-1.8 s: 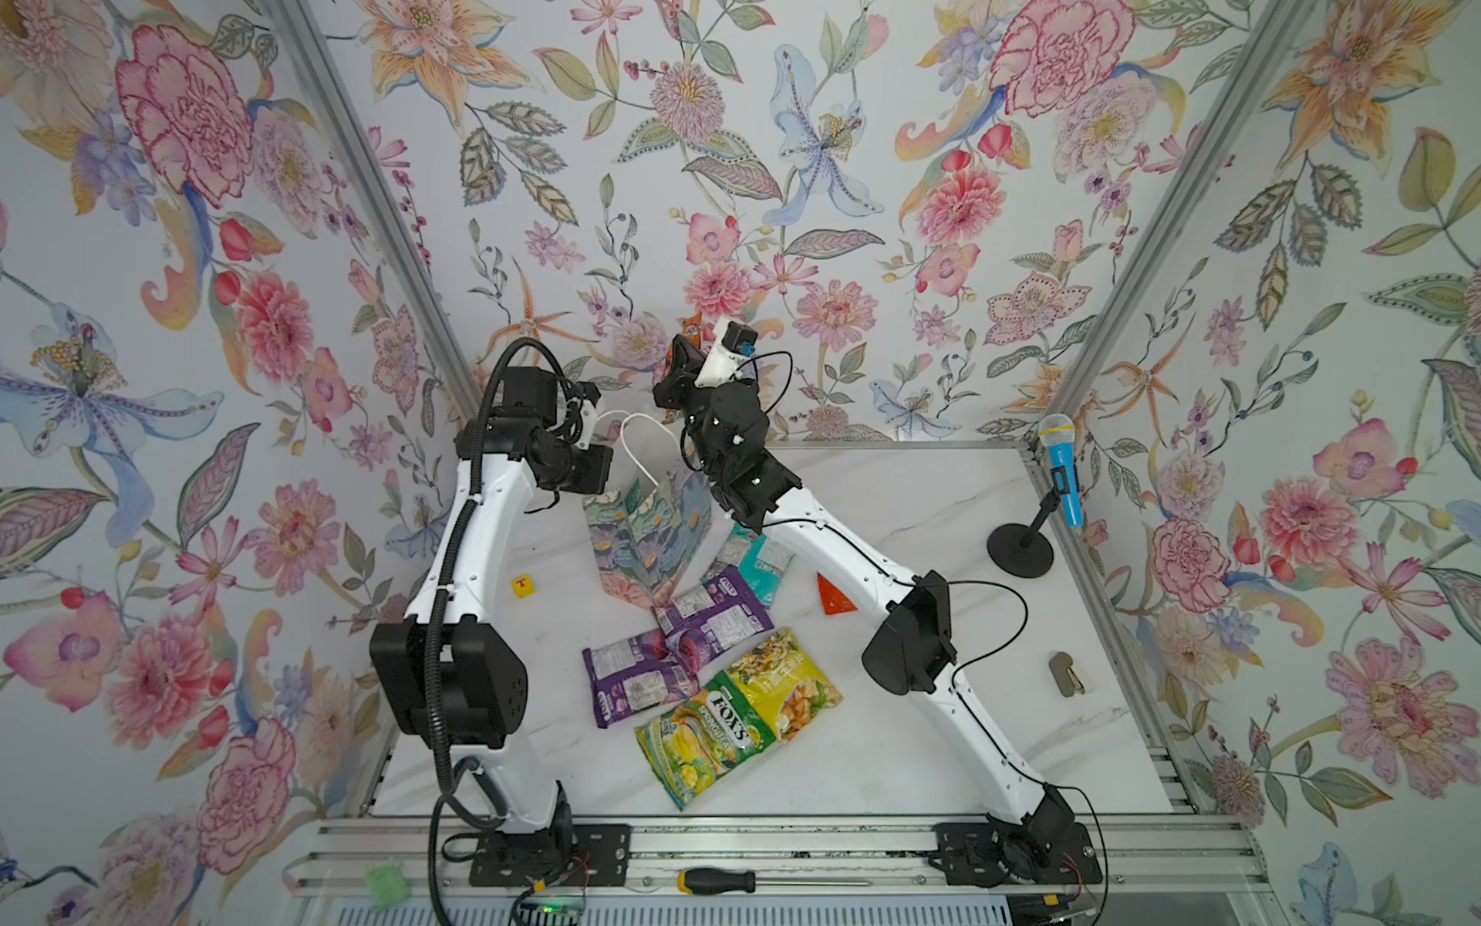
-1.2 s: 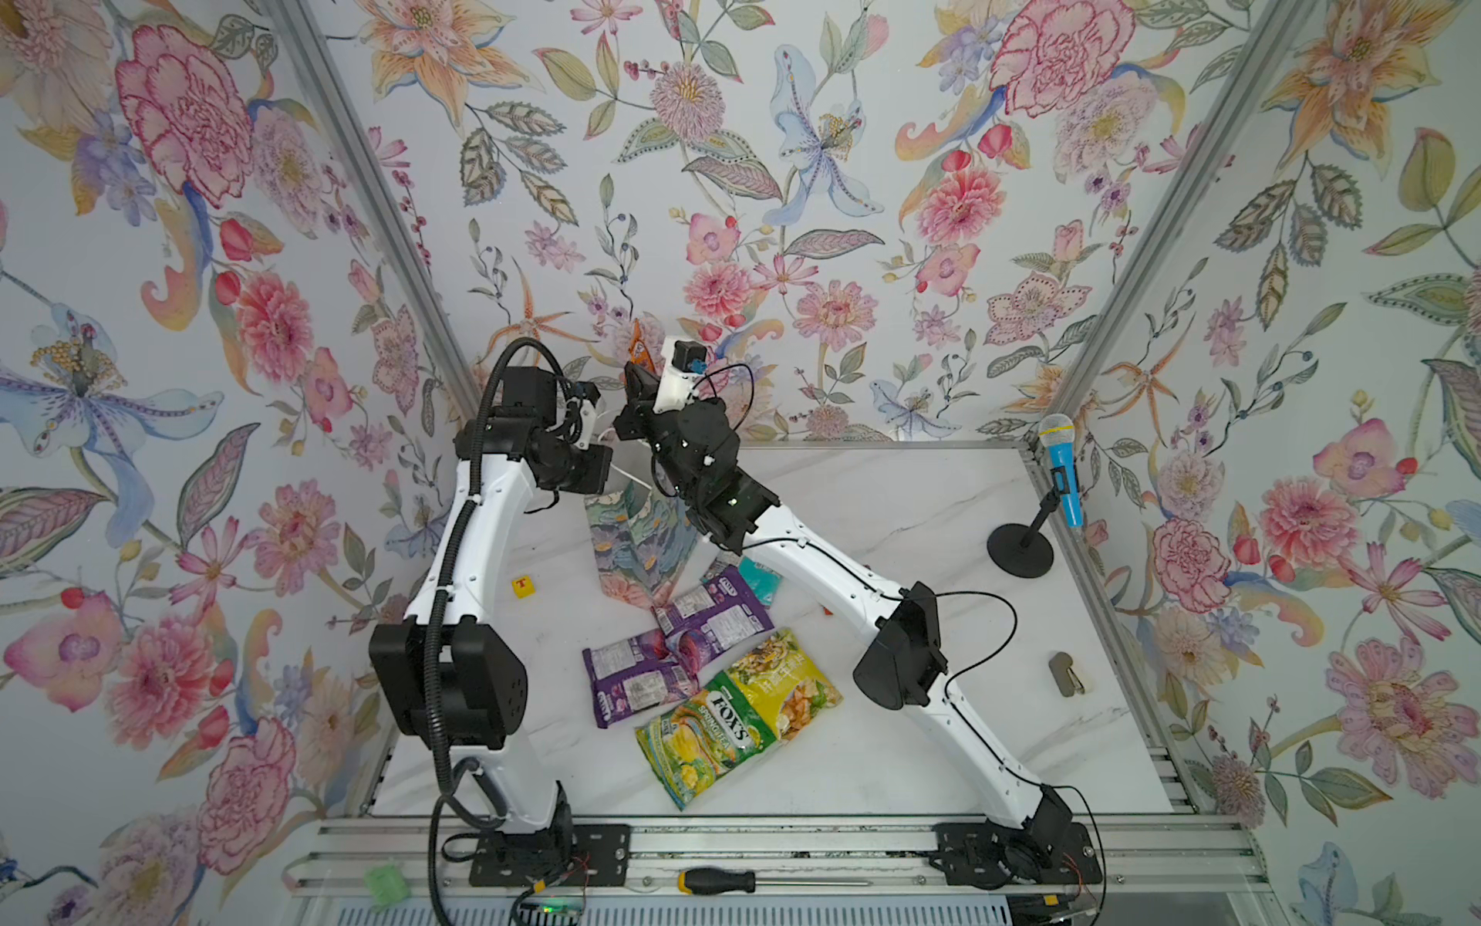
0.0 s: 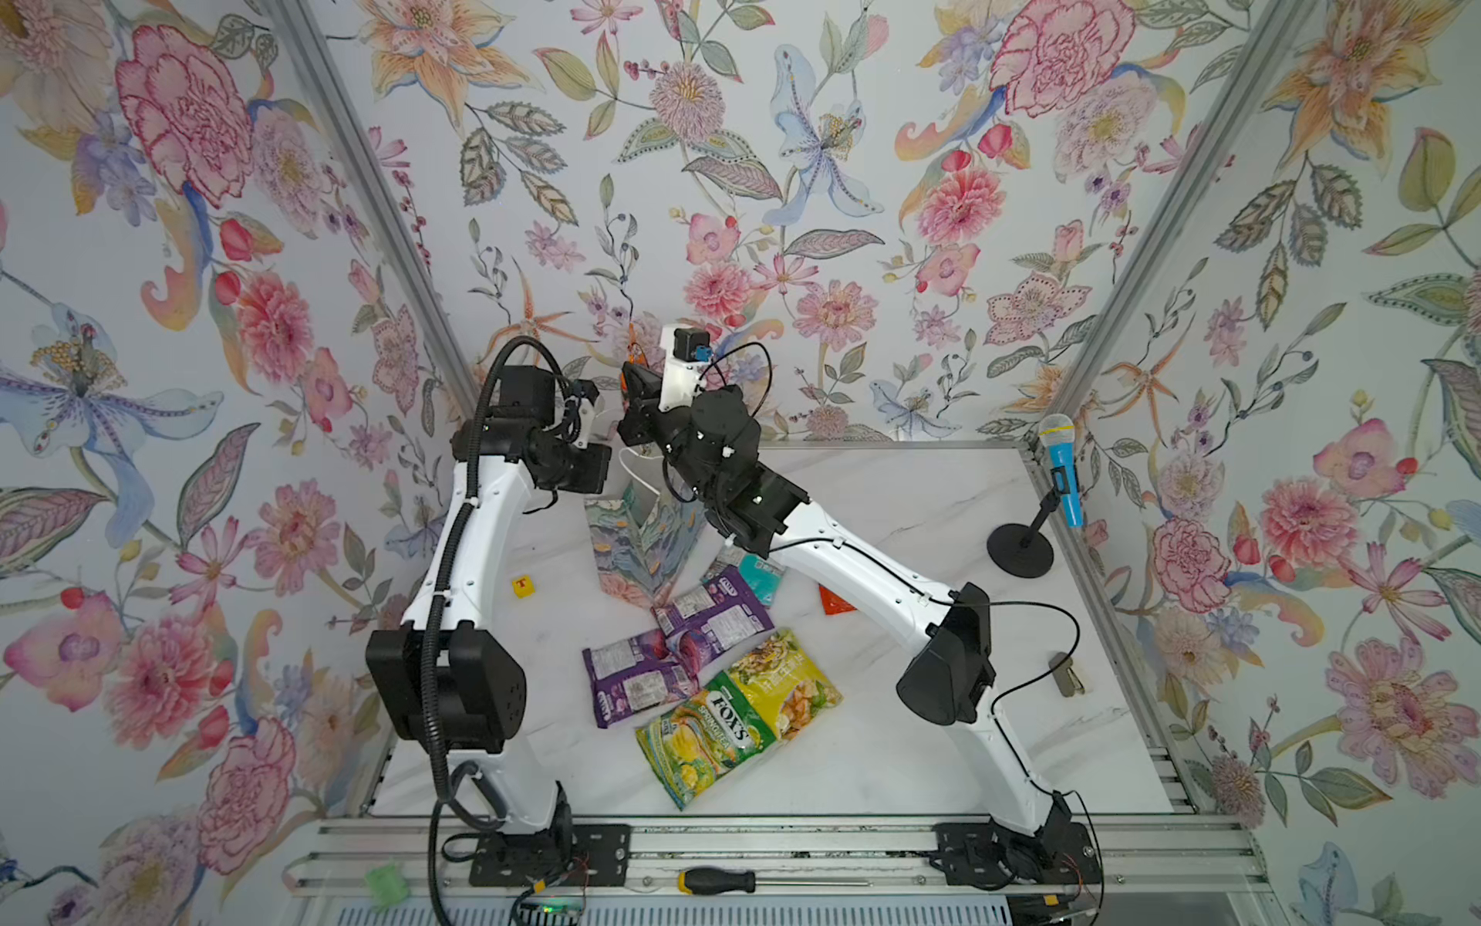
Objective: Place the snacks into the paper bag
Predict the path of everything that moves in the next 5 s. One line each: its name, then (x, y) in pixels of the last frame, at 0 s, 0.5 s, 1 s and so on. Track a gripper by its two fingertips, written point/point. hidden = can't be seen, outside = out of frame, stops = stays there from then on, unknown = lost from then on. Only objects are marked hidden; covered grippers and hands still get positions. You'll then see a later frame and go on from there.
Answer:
orange snack packet: (641, 366) (643, 370) (642, 459) (641, 495) stops
robot's right gripper: (624, 365)/(625, 365) (628, 357)/(629, 357) (617, 368)/(643, 368) (715, 364)/(743, 364) (813, 530)/(839, 531) (823, 682)/(848, 691) (830, 707)/(851, 723) (820, 686)/(840, 703) (822, 612)/(839, 629) (819, 674)/(840, 689) (829, 627)/(850, 642)

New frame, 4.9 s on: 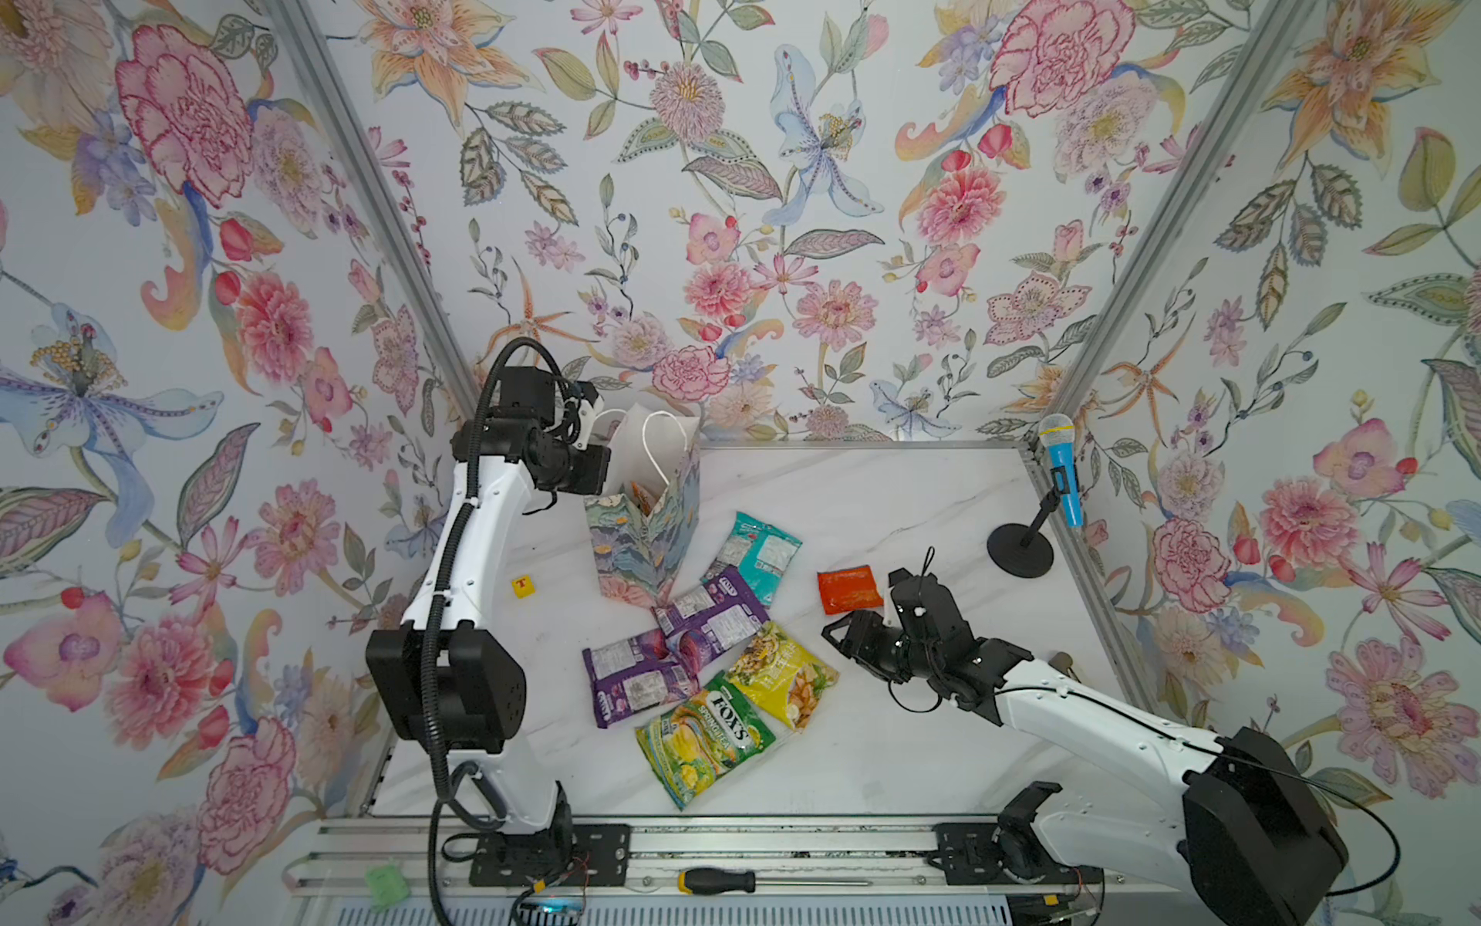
yellow chip bag: (782, 676) (781, 676) (777, 674) (768, 668) (771, 663) (785, 664) (788, 664) (785, 639) (770, 561) (740, 449) (713, 356)
robot's right gripper: (825, 632)/(847, 647) (833, 628)/(855, 642) (822, 695)/(845, 710) (800, 682)/(820, 699) (814, 629)/(831, 647) (829, 640)/(849, 656) (834, 668)/(853, 682) (822, 665)/(822, 666) (810, 558)/(811, 559) (770, 444)/(771, 444) (735, 348)/(735, 348)

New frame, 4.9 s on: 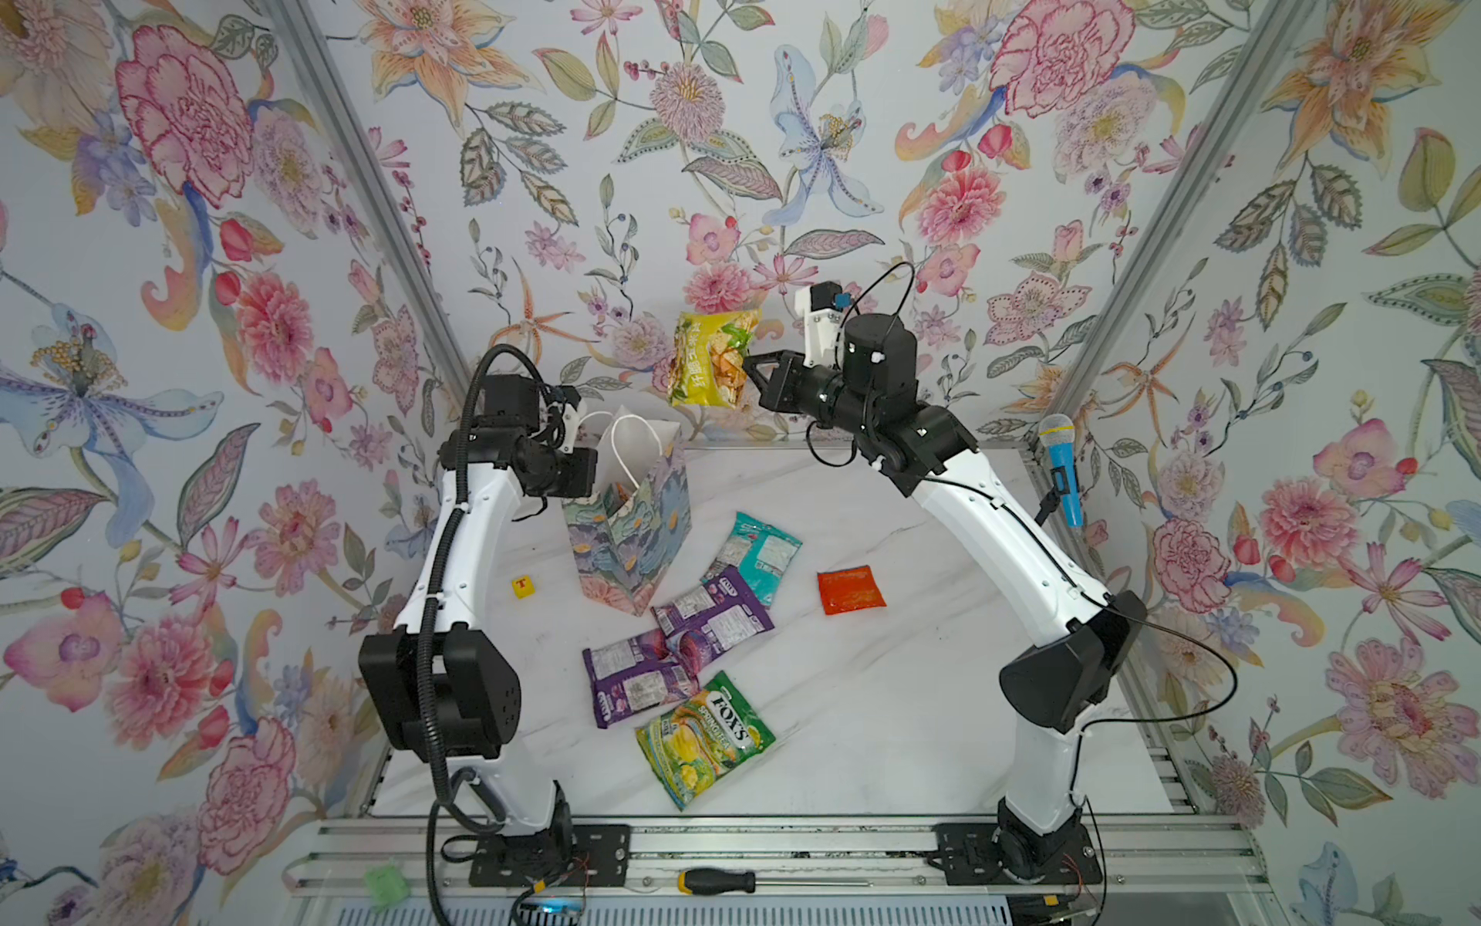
yellow chip bag: (715, 359) (708, 350) (650, 357) (650, 389) (663, 386) (668, 407) (670, 421) stops
robot's right gripper: (745, 362)/(745, 362) (728, 353)/(728, 353) (683, 360)/(684, 360) (678, 390)/(678, 390) (694, 387)/(695, 387) (701, 415)/(702, 415) (701, 422)/(702, 422) (702, 433)/(703, 433) (706, 432)/(706, 432) (704, 430)/(705, 429) (706, 448)/(717, 442)

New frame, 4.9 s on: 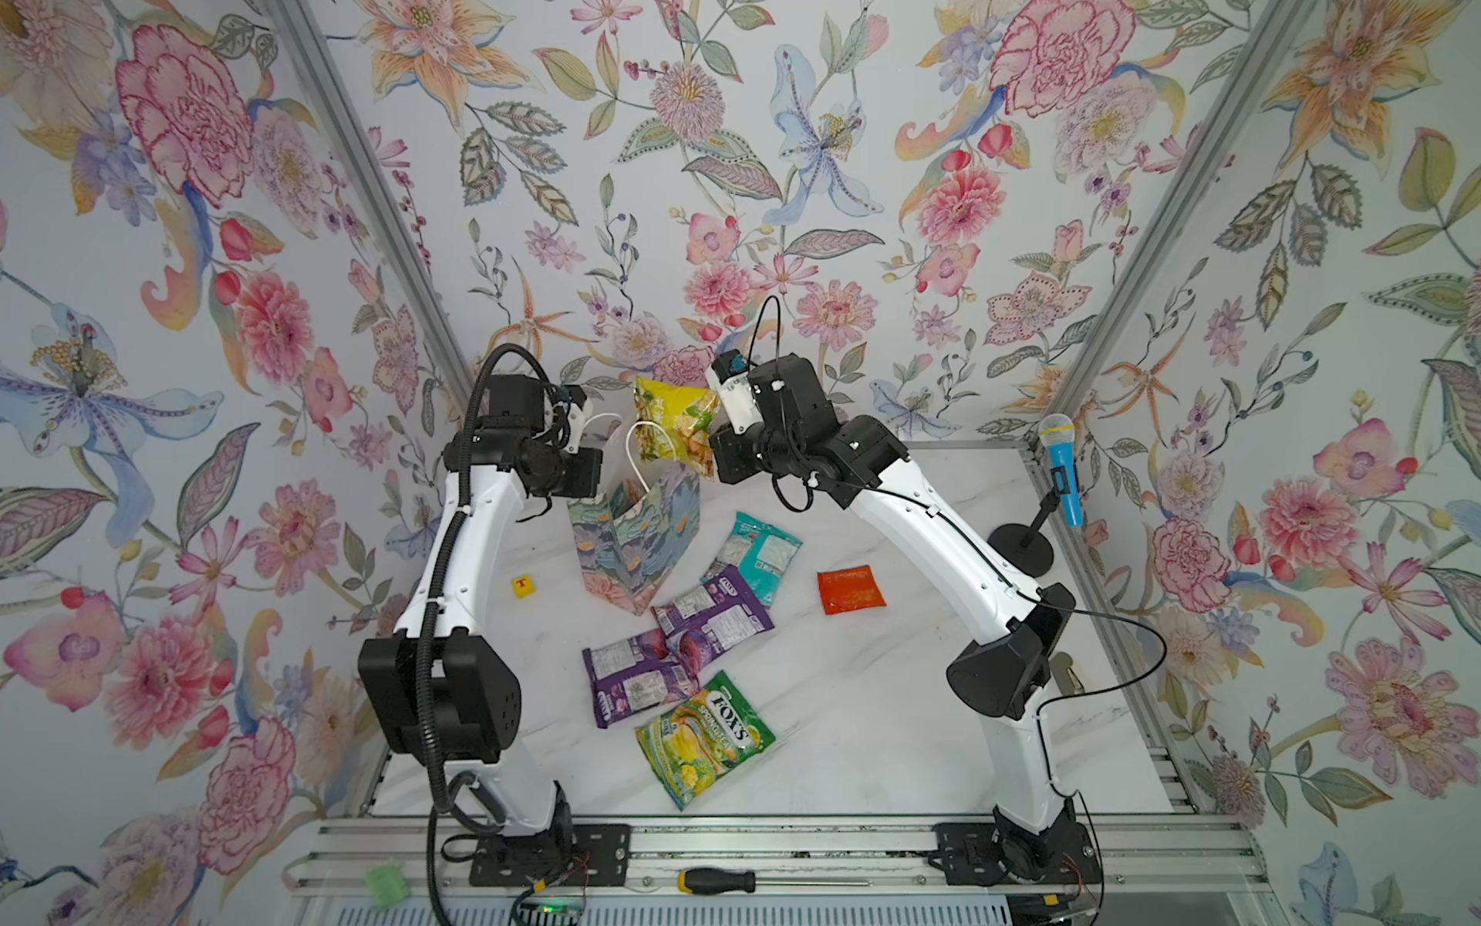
yellow chip bag: (678, 428) (673, 424) (676, 424) (674, 421) (669, 412) (669, 411) (666, 412) (656, 417) (649, 428) (642, 440) (637, 457)
robot's right gripper: (711, 443)/(711, 442) (691, 425)/(716, 415) (731, 404)/(753, 403) (710, 426)/(729, 428) (703, 438)/(704, 438) (674, 431)/(675, 431) (667, 437)/(667, 437) (652, 443)/(653, 443) (635, 424)/(636, 424) (631, 437)/(632, 437) (634, 453)/(647, 456)

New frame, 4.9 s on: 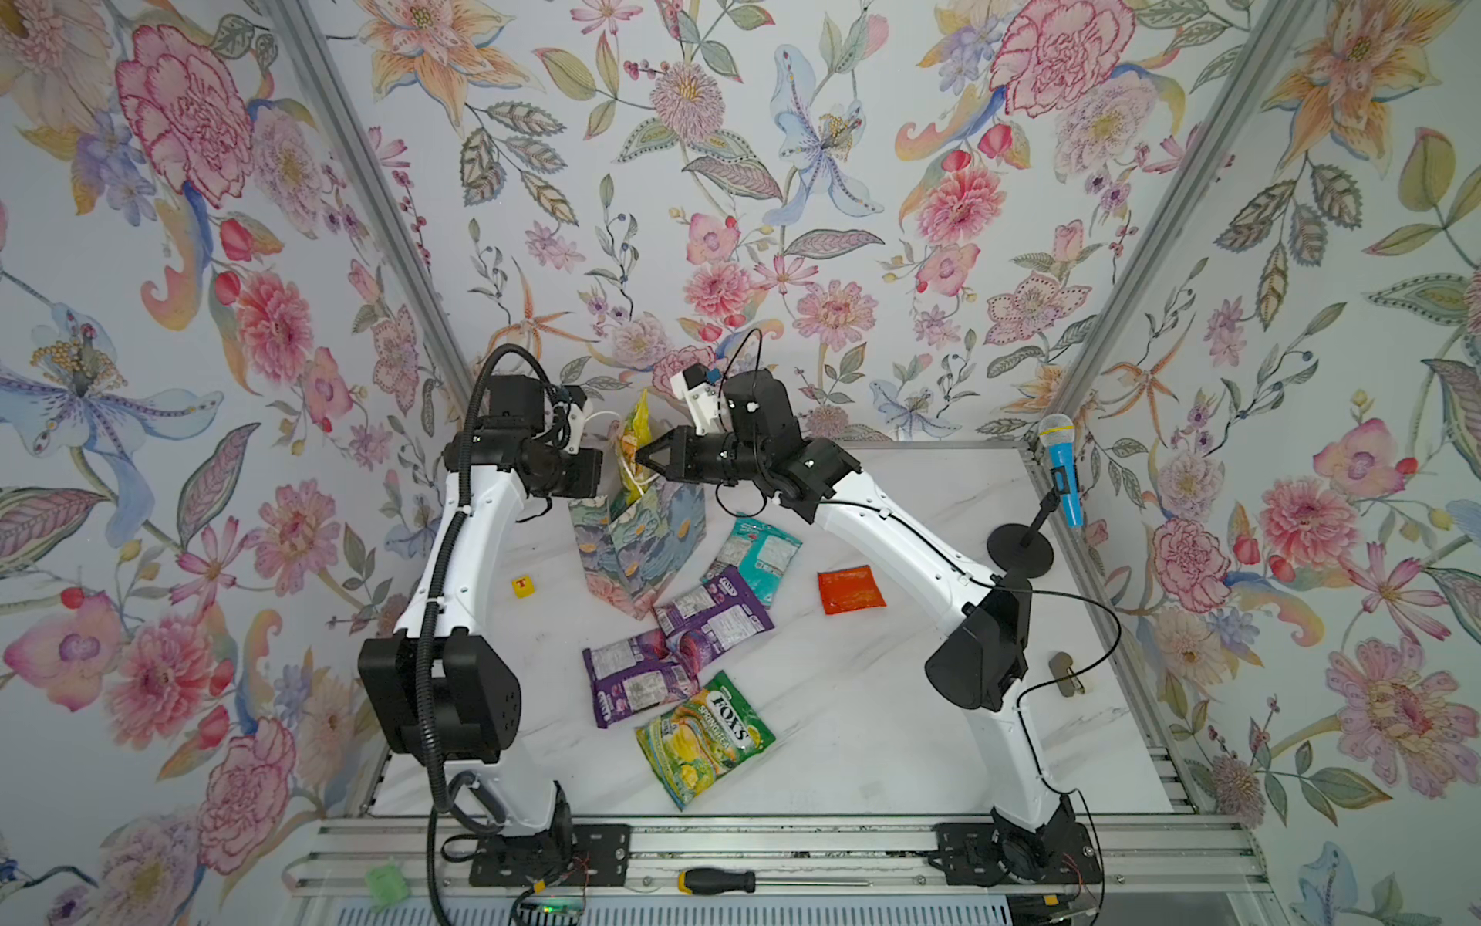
yellow chip bag: (636, 449) (641, 488) stops
green and yellow Fox's candy bag: (703, 741) (703, 741) (703, 741) (703, 741) (703, 741) (700, 739) (720, 660) (745, 552) (751, 435) (731, 381) (706, 370)
robot's right gripper: (636, 456)/(638, 456) (695, 412)/(713, 414) (794, 542)/(815, 546) (773, 645)/(791, 648) (754, 712)/(772, 713) (742, 724)/(747, 725) (729, 663)/(730, 663) (745, 537)/(746, 537) (741, 413)/(742, 413) (722, 350)/(723, 350) (694, 345)/(695, 345)

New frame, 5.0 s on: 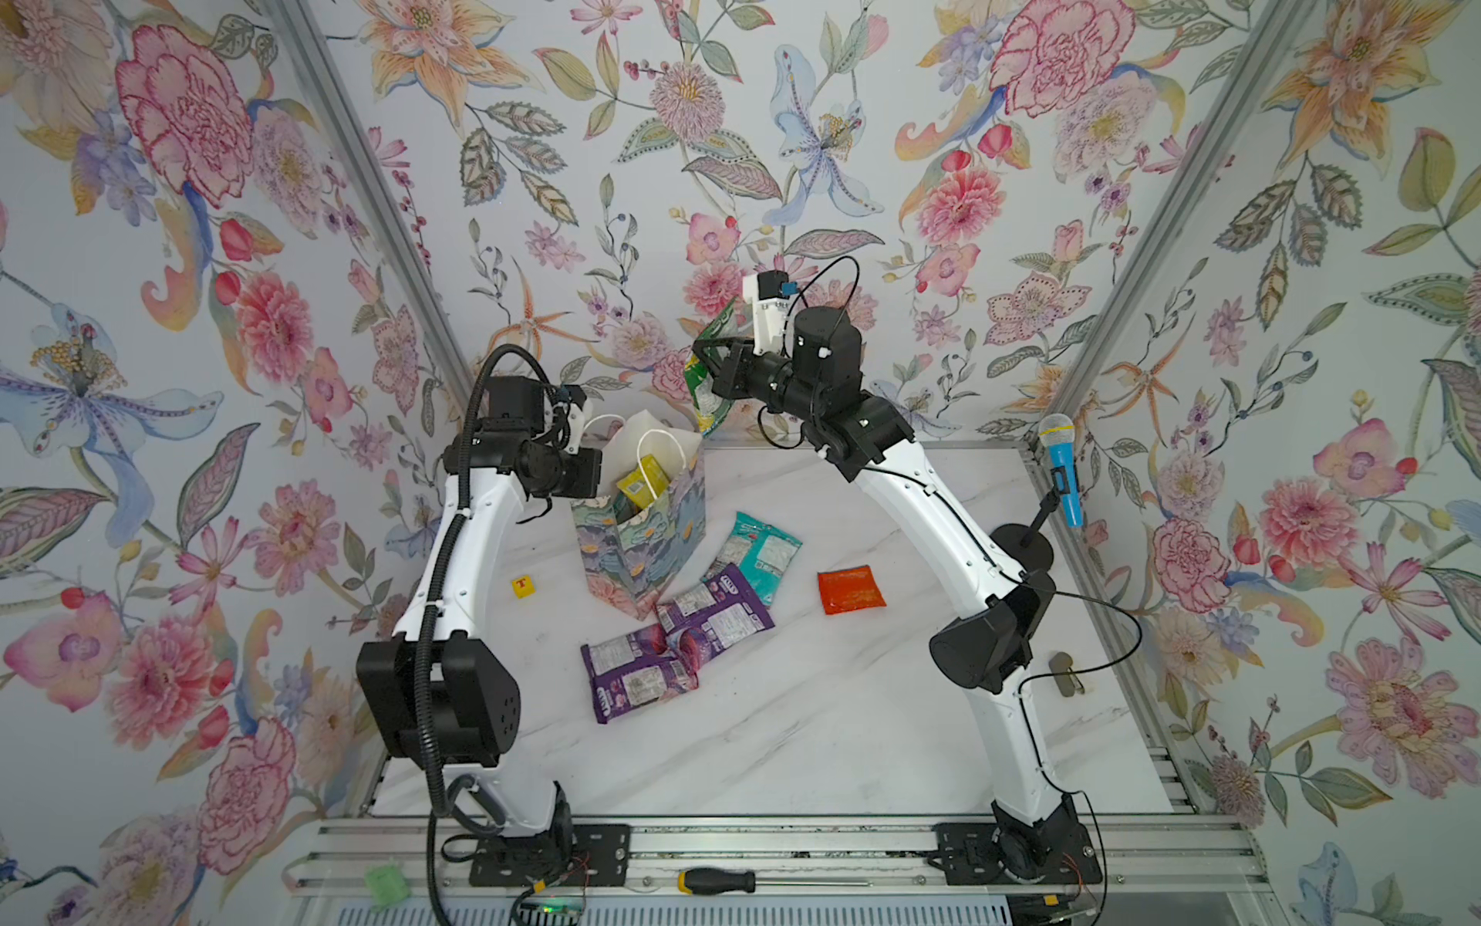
green and yellow Fox's candy bag: (706, 370) (676, 363) (643, 387) (642, 431) (641, 475) (643, 498) stops
robot's right gripper: (694, 345)/(695, 345) (662, 340)/(663, 340) (634, 374)/(634, 374) (619, 418)/(620, 417) (613, 423)/(625, 421) (678, 414)/(697, 411) (786, 521)/(808, 523) (772, 595)/(795, 604) (763, 608)/(783, 619) (749, 610)/(765, 620) (749, 609)/(751, 610)

